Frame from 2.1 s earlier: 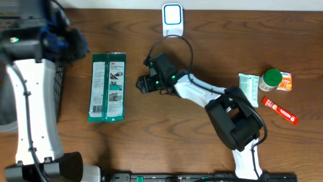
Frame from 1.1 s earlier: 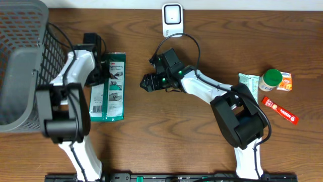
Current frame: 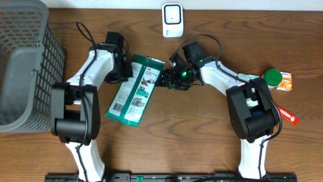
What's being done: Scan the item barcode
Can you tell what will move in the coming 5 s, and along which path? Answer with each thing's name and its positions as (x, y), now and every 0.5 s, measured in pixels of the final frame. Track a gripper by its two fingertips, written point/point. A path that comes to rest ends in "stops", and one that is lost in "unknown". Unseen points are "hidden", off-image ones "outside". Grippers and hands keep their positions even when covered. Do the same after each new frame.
green 3M packet: (135, 90) (135, 90) (138, 91) (143, 93) (150, 92) (158, 92) (167, 98) (173, 95) (175, 93) (186, 83) (190, 57)
robot's left gripper: (124, 80)/(124, 80) (116, 85)/(117, 85) (119, 89)/(120, 89) (127, 93)/(128, 93) (129, 93)/(130, 93) (123, 75)/(125, 75) (65, 58)/(71, 54) (56, 60)/(71, 50) (54, 63)/(74, 49) stops
robot's right gripper: (156, 85)/(168, 88) (148, 92)/(161, 95) (143, 96)/(153, 99) (138, 97)/(146, 98) (144, 100)/(144, 100) (154, 94)/(154, 94) (163, 100)/(163, 100) (170, 100)/(170, 100) (170, 100)/(170, 100) (179, 97)/(179, 97) (190, 58)/(190, 58)

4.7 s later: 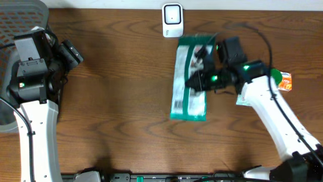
green 3M packet: (192, 77) (188, 43) (156, 26) (153, 19) (148, 14) (143, 18) (145, 21) (147, 21) (191, 31) (245, 68) (267, 89)
robot's right gripper: (188, 81)/(188, 81) (181, 49)/(181, 49) (169, 29)/(169, 29) (153, 9)/(153, 9) (155, 12)/(155, 12) (151, 19)/(151, 19) (153, 25)/(153, 25) (153, 18)/(153, 18) (174, 9)/(174, 9) (261, 65)/(261, 65) (242, 85)/(268, 81)

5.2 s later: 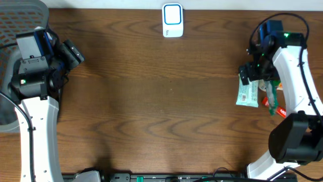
green 3M packet: (271, 90) (228, 94) stops
robot's right gripper: (244, 82)/(268, 78) (240, 88)/(267, 86) (233, 83)/(257, 83) (231, 83)/(256, 82) (231, 83)/(256, 82) (247, 58)/(279, 53) (267, 94)/(312, 86) (247, 111)/(286, 104) (244, 99)/(282, 95) (231, 104)/(260, 101) (232, 104)/(260, 102)

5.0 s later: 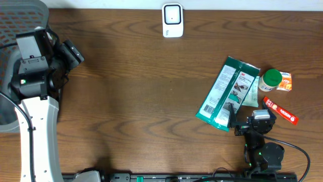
robot's left gripper: (55, 64)/(75, 49) (55, 64)/(75, 49) (53, 85)/(74, 69) (60, 122)/(82, 109) (60, 111)/(82, 103) (62, 98)/(83, 94) (76, 105)/(94, 98) (81, 107)/(100, 101) stops

